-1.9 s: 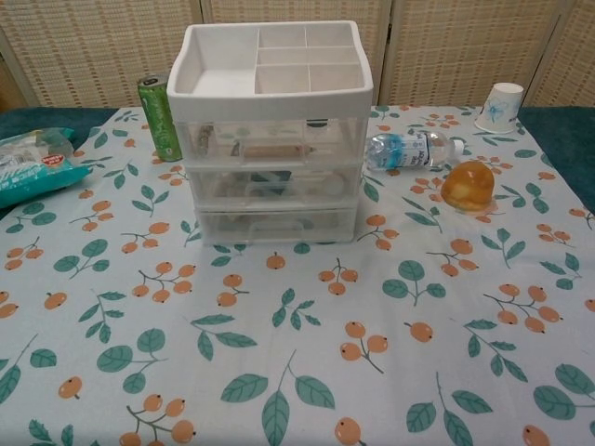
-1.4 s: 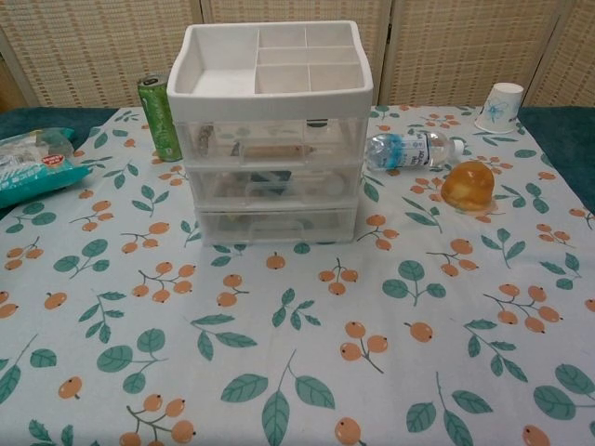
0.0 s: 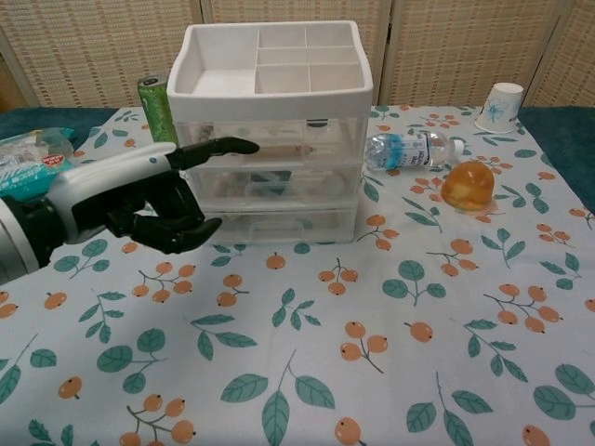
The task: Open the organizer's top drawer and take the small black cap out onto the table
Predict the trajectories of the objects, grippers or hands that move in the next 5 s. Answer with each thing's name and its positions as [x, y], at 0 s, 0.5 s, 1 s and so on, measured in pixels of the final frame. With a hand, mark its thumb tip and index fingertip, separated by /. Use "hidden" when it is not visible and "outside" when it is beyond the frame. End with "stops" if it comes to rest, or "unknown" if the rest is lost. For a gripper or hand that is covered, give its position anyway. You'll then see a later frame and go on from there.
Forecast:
small black cap: [317, 118] [317, 118] [317, 118] [317, 118] [318, 118] [319, 121] [321, 129] [322, 136] [323, 141] stops
clear plastic drawer: [272, 118] [272, 118] [272, 118] [273, 118] [274, 118] [275, 122] [276, 132] [278, 140] [277, 145] stops
robot hand: [219, 221]/[258, 149] [263, 224]/[286, 159] [281, 214]/[294, 156] [289, 207]/[300, 153] [292, 198]/[304, 152] [293, 205]/[307, 158] [292, 218]/[310, 171] [292, 231]/[314, 181] [289, 243]/[313, 188] [279, 249]/[304, 186] [253, 239]/[282, 164]

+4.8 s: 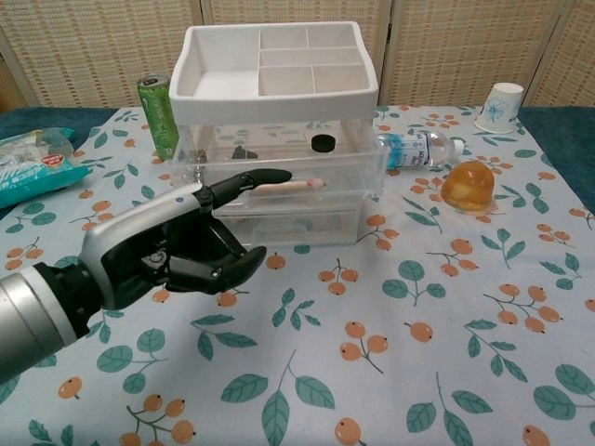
small black cap: [323, 143] [323, 143] [323, 143] [324, 143] [327, 152] [332, 159] [337, 165] stops
clear plastic drawer: [276, 150] [276, 150] [276, 150] [277, 150] [279, 160] [284, 169] [287, 178] [288, 183] stops
robot hand: [265, 249]/[290, 176] [230, 220]/[266, 140] [228, 216]/[268, 151] [233, 211]/[275, 164] [231, 229]/[278, 179] [231, 242]/[283, 189] [232, 258]/[287, 202] [228, 264]/[284, 195] [197, 225]/[252, 141] [179, 149]/[236, 105] [211, 130]/[278, 128]

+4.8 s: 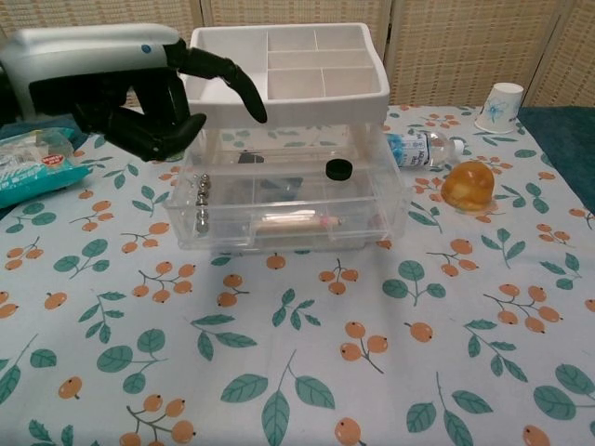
small black cap: [338, 169] [338, 169] [338, 169] [338, 169] [338, 169] [338, 169] [333, 173] [316, 179] [298, 185] [289, 188] [288, 188]
robot hand: [205, 116]/[264, 121] [219, 146]/[293, 135] [241, 163]/[316, 152] [266, 164]/[330, 158] [281, 165]/[337, 161] [285, 170]/[336, 169] [283, 174]/[329, 178] [272, 175]/[311, 185] [260, 171]/[294, 188] [258, 151]/[293, 171] [262, 157]/[299, 146]

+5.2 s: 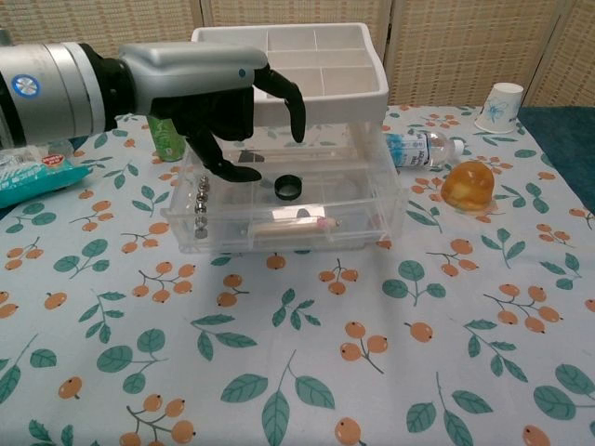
small black cap: [288, 188] [288, 188] [286, 186] [286, 187] [284, 185] [281, 184] [278, 180] [252, 161] [177, 143] [101, 180] [73, 248]
clear plastic drawer: [285, 187] [285, 187] [283, 185] [284, 186] [282, 184] [277, 182] stops
robot hand: [259, 177]/[299, 141] [272, 195]/[313, 163] [270, 201]/[309, 170] [272, 203]/[306, 176] [276, 192]/[300, 177] [271, 193]/[293, 179] [269, 190]/[290, 175] [244, 172]/[265, 156] [168, 156]/[190, 137] [91, 192]/[115, 172] [62, 258]/[86, 239]

